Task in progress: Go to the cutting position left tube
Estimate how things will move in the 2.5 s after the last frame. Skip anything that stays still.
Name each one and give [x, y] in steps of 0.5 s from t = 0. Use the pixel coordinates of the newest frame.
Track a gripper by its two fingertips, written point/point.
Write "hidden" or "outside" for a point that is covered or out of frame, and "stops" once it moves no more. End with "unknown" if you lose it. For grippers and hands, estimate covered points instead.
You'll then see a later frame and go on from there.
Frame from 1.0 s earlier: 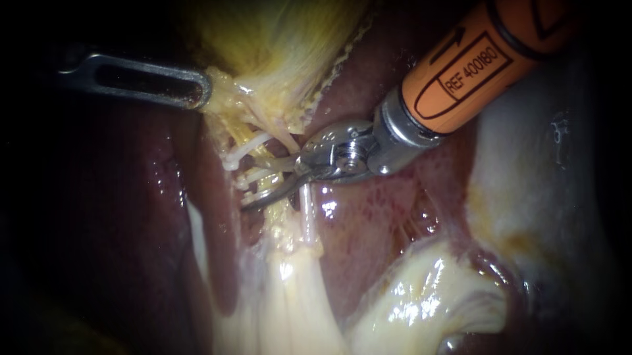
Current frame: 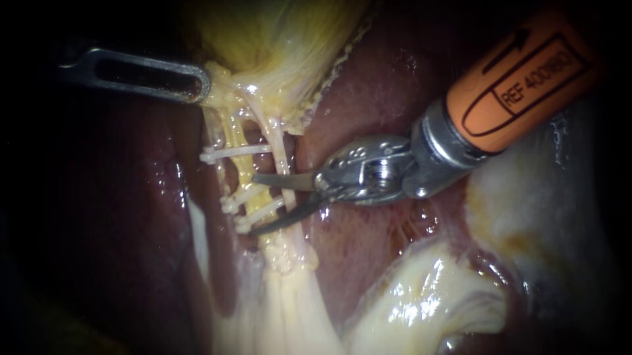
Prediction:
yellow tube: [246, 174] [246, 174] [244, 174] [238, 175] [228, 177] [228, 177]
white surgical clip: [235, 153] [235, 153] [233, 152] [227, 152] [214, 151] [213, 146]
white surgical clip: [248, 194] [252, 191] [254, 190] [244, 198] [230, 199] [227, 194]
white surgical clip: [262, 214] [263, 212] [264, 211] [257, 214] [247, 213] [245, 210]
right gripper: [253, 177]/[249, 234] [266, 165]/[261, 215] [254, 162]/[245, 205] [225, 167]/[223, 201] [181, 164]/[184, 199] [166, 150]/[168, 188]

